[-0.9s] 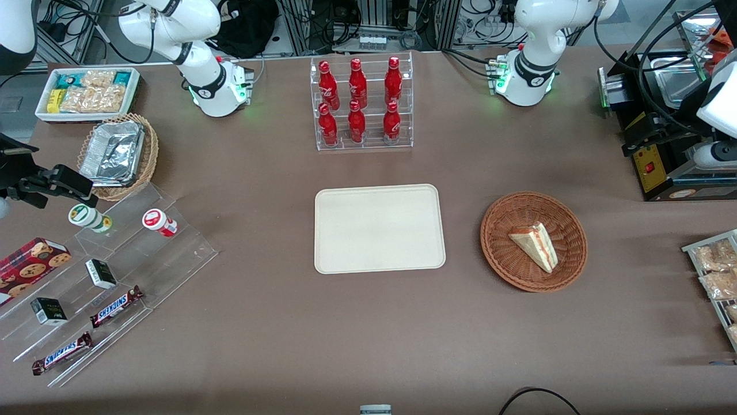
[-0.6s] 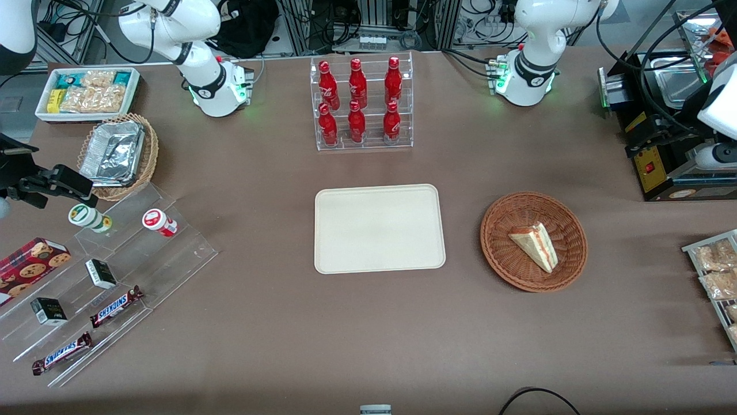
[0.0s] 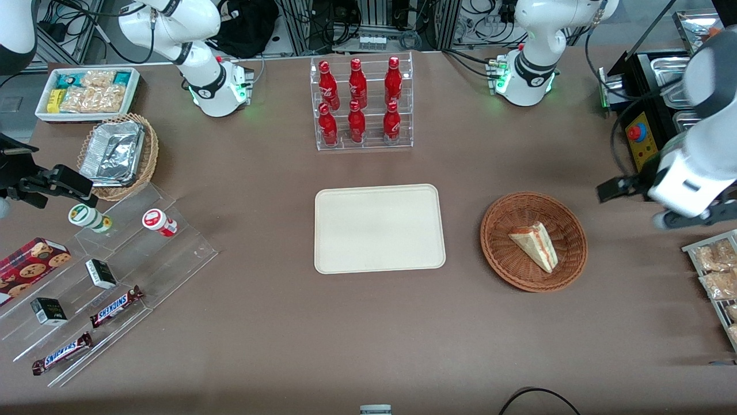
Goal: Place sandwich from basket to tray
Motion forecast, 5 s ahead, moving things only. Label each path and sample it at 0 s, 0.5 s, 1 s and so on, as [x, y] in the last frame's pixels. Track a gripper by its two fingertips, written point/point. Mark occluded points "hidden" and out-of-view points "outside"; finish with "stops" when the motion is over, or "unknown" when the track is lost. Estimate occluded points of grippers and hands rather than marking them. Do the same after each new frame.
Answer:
triangular sandwich: [536, 246] [536, 246] [536, 246] [536, 246] [536, 246] [504, 240] [470, 233] [438, 228] [407, 224] [379, 220] [377, 219]
gripper: [602, 198]/[645, 190] [563, 234]/[595, 217] [535, 238]/[557, 218] [527, 239]/[549, 219] [529, 239]/[541, 228] [543, 236]/[547, 233] [482, 212]/[487, 209] [421, 191]/[426, 190] [383, 190]/[387, 190] [376, 202]/[380, 201] [373, 203]/[379, 203]

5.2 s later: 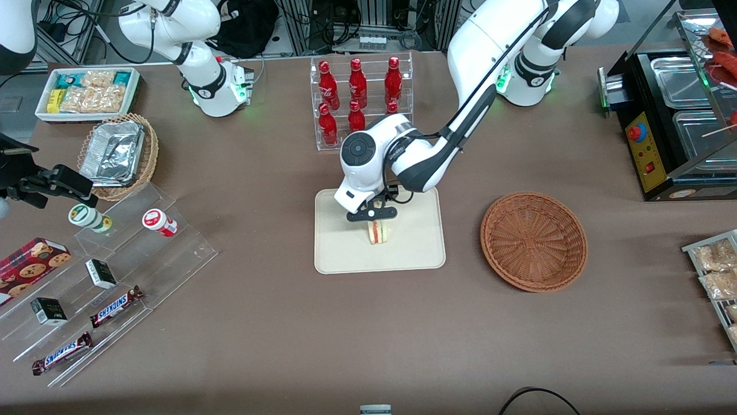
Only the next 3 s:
gripper: [367, 204]/[382, 203] [372, 204]/[404, 192] [450, 204]/[484, 181] [519, 191]/[557, 169] [574, 164]/[618, 151] [602, 151]/[648, 144] [604, 152]/[652, 150]

